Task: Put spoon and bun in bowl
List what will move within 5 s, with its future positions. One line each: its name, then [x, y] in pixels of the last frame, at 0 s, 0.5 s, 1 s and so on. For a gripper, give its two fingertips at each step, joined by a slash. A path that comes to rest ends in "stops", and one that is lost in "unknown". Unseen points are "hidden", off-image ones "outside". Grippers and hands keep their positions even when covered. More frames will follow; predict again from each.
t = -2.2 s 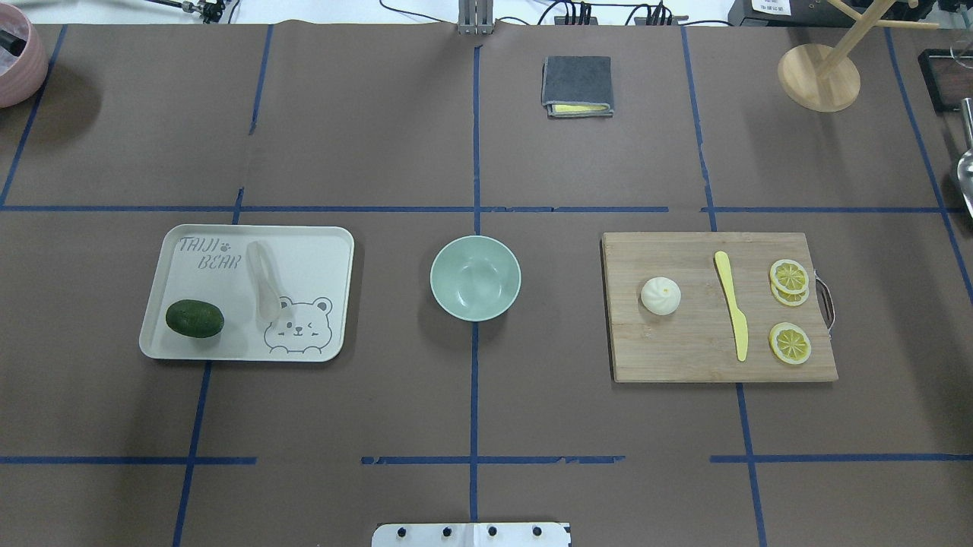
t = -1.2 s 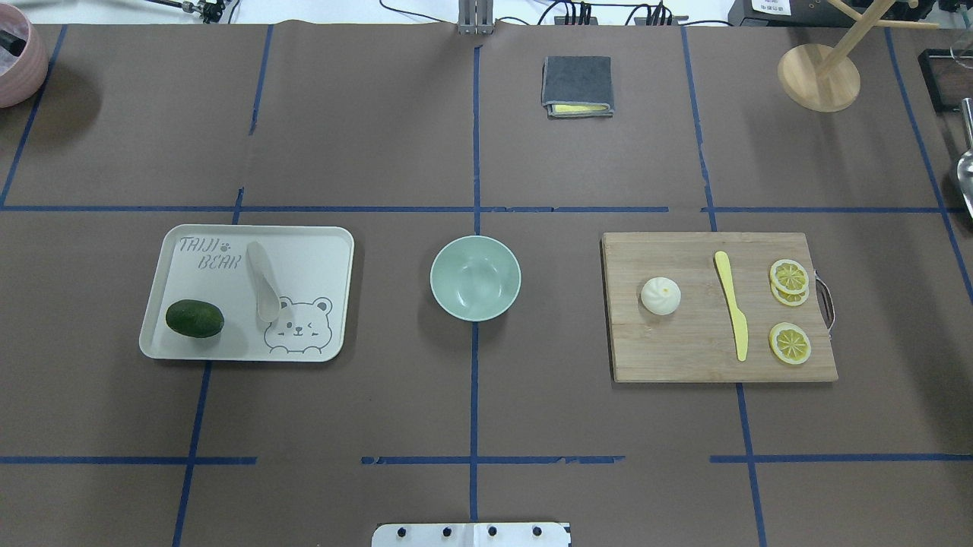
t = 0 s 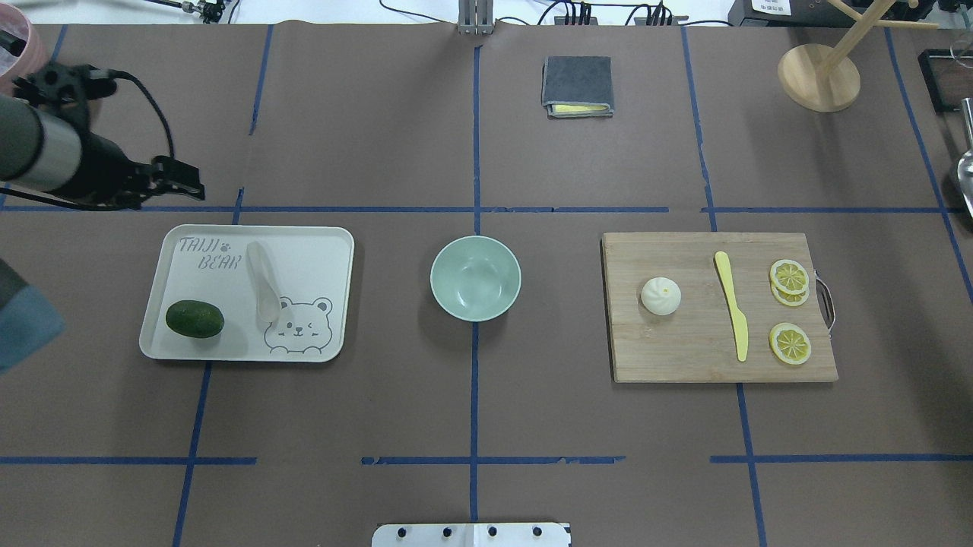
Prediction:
white ceramic spoon: [265, 284] [265, 284] [265, 284] [265, 284] [265, 284] [265, 284] [272, 277] [325, 260] [412, 233] [457, 241] [469, 261]
robot's left gripper: [139, 201]/[199, 194] [220, 239]/[276, 232] [234, 256]/[287, 251] [238, 263]/[287, 258] [245, 270]/[287, 267] [261, 270]/[274, 269] [269, 262]/[273, 262] [329, 233]/[333, 233] [405, 205]/[410, 203] [450, 216]/[454, 215] [451, 227]/[464, 221]
robot's right gripper: outside [969, 171]/outside [908, 158]/[964, 164] [866, 158]/[923, 165] [858, 159]/[915, 166] [855, 162]/[912, 168] [829, 170]/[887, 176] [735, 193]/[794, 199] [662, 230]/[721, 235] [641, 250]/[699, 253] [637, 262]/[694, 263]

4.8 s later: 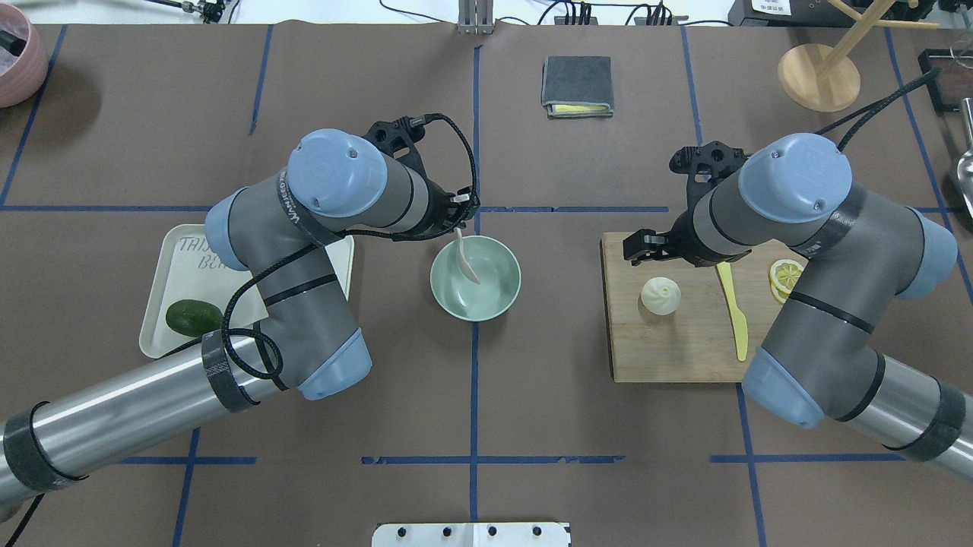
white ceramic spoon: [465, 254] [473, 269] [473, 269] [473, 269] [473, 269] [473, 269] [473, 269] [473, 269] [478, 266] stops
white steamed bun: [660, 296] [660, 296] [660, 296] [659, 296] [646, 291] [594, 272] [541, 269] [495, 273] [465, 276] stops
robot's left gripper: [453, 225]/[460, 222] [439, 224]/[473, 209] [408, 210]/[461, 184] [365, 177]/[422, 152] [282, 109]/[346, 94] [142, 77]/[210, 85] [28, 62]/[99, 86] outside/[26, 77] outside outside outside
robot's right gripper: [637, 259]/[695, 260] [636, 268]/[694, 268] [632, 283]/[688, 282] [644, 290]/[671, 289] [645, 288]/[655, 287] [598, 262]/[607, 262] [522, 251]/[528, 252] [486, 264]/[496, 265] [454, 256]/[500, 262] [455, 236]/[515, 244] [557, 206]/[621, 210]

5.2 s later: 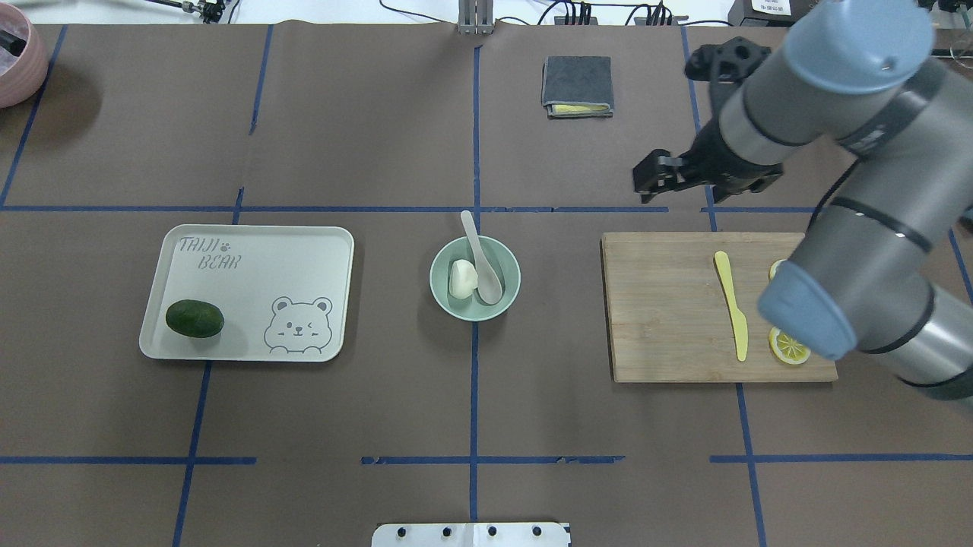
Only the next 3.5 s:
robot's right gripper: [644, 197]/[710, 197] [872, 189]/[934, 180] outside outside outside outside stops

